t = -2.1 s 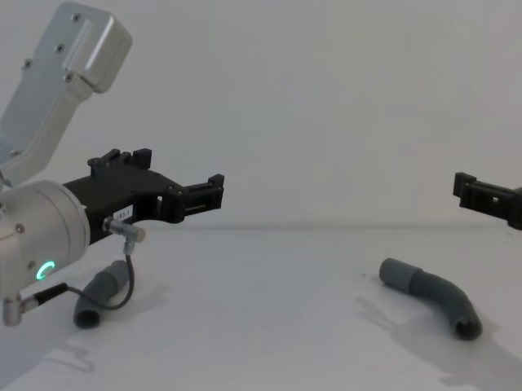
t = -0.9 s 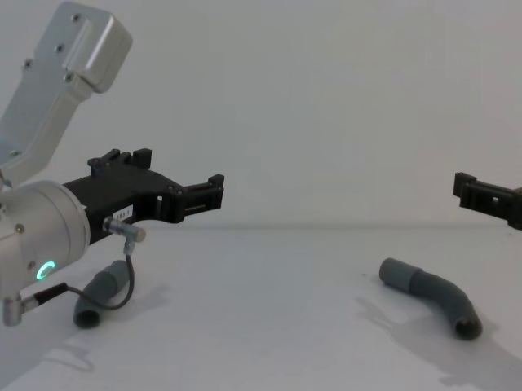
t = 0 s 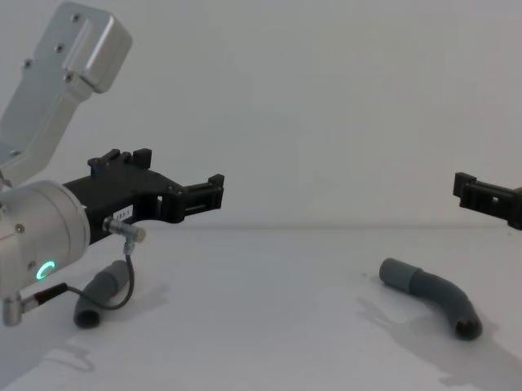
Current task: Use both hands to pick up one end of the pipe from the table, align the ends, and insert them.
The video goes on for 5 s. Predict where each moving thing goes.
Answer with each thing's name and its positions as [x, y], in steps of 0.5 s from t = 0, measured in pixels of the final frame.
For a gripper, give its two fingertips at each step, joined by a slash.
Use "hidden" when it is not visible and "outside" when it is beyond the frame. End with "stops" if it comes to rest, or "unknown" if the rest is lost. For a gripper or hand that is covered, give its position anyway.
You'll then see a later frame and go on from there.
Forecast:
left gripper: [143, 158]/[217, 186] [143, 158]/[217, 186] [143, 158]/[217, 186] [143, 158]/[217, 186] [143, 158]/[217, 186] [133, 168]/[208, 196] [99, 197]/[177, 223] [66, 227]/[147, 250] [60, 249]/[140, 265] [63, 260]/[141, 271] [71, 265]/[147, 272]

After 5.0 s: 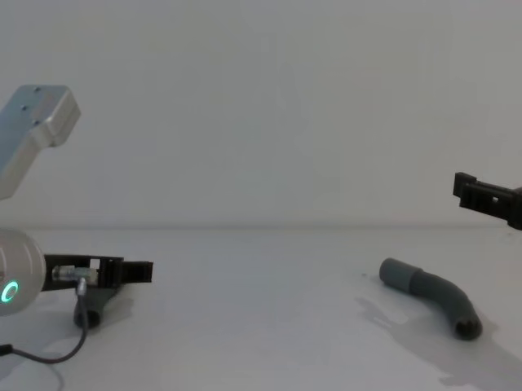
left gripper: [71, 265]/[147, 272] [68, 266]/[143, 272] [68, 268]/[142, 275] [73, 271]/[145, 278] [82, 276]/[146, 282] [93, 280]/[138, 284] [101, 282]/[130, 285] [105, 283]/[125, 285] stops
right gripper: [462, 184]/[520, 174] [462, 184]/[520, 174] [462, 184]/[520, 174] [462, 184]/[520, 174] [462, 184]/[520, 174] [462, 184]/[520, 174] [462, 184]/[520, 174] [460, 185]/[520, 175] [452, 193]/[520, 181] [445, 209]/[511, 196] [447, 215]/[506, 207]

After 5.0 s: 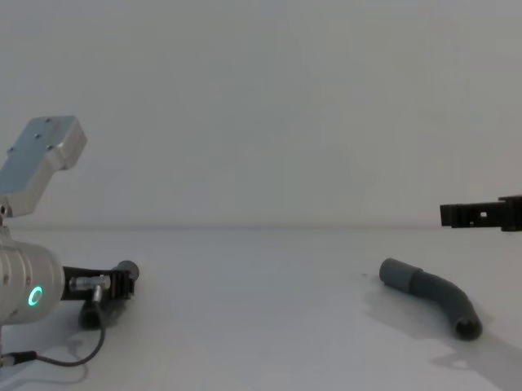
right gripper: [447, 215]/[506, 207] [431, 232]/[486, 221] [419, 243]/[470, 232] [413, 254]/[461, 242] [413, 268]/[460, 254] [414, 279]/[460, 264] [414, 287]/[459, 271] [415, 291]/[458, 276] [418, 295]/[457, 280] [427, 293]/[453, 282] [436, 292]/[448, 284]

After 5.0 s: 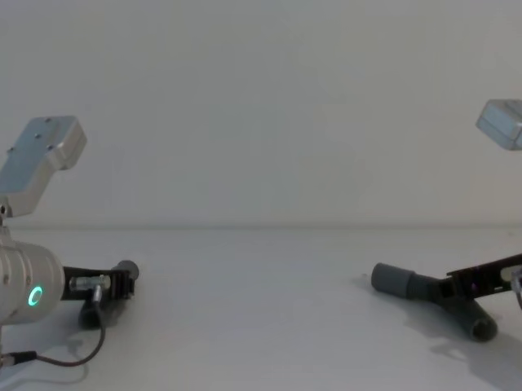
gray hose with white connector: [107, 292] [107, 292] [107, 292] [107, 292] [120, 276] [133, 260] [146, 244] [171, 250] [197, 256] [220, 264] [233, 279]
gray corrugated hose: [437, 295] [438, 296] [438, 296] [438, 296] [441, 282] [445, 269] [448, 255] [446, 254] [444, 254] [441, 253] [437, 253]
left gripper: [105, 283]/[125, 285] [105, 283]/[125, 285] [105, 283]/[125, 285] [105, 283]/[125, 285] [118, 267]/[138, 270] [131, 252]/[151, 255] [144, 236]/[165, 240] [168, 242]/[187, 248] [192, 247]/[210, 255] [214, 254]/[230, 265] [229, 267]/[241, 280]
right gripper: [436, 292]/[448, 284] [436, 292]/[448, 285] [436, 292]/[448, 285] [436, 292]/[448, 285] [440, 279]/[451, 270] [444, 266]/[455, 256] [448, 253]/[458, 241] [447, 252]/[455, 239] [446, 252]/[452, 236] [445, 252]/[448, 234] [440, 252]/[443, 233]

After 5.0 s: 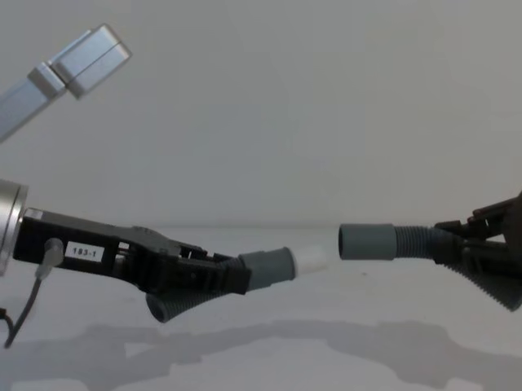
gray hose with white connector: [233, 279] [237, 278] [243, 276] [249, 274] [251, 274] [249, 273] [251, 278] [256, 281] stops
gray corrugated hose: [437, 253] [445, 267] [447, 268] [442, 259] [436, 262] [432, 272] [431, 271] [429, 266] stops
left gripper: [229, 267]/[241, 280] [232, 267]/[245, 281] [238, 265]/[251, 280] [243, 263]/[257, 277] [244, 263]/[258, 275] [243, 263]/[257, 275] [245, 267]/[259, 280] [249, 271]/[263, 284] stops
right gripper: [440, 252]/[443, 233] [449, 266]/[450, 247] [449, 266]/[451, 248] [446, 257]/[447, 239] [440, 260]/[442, 241] [437, 272]/[439, 253] [436, 269]/[437, 251] [433, 262]/[434, 244] [431, 261]/[431, 242] stops

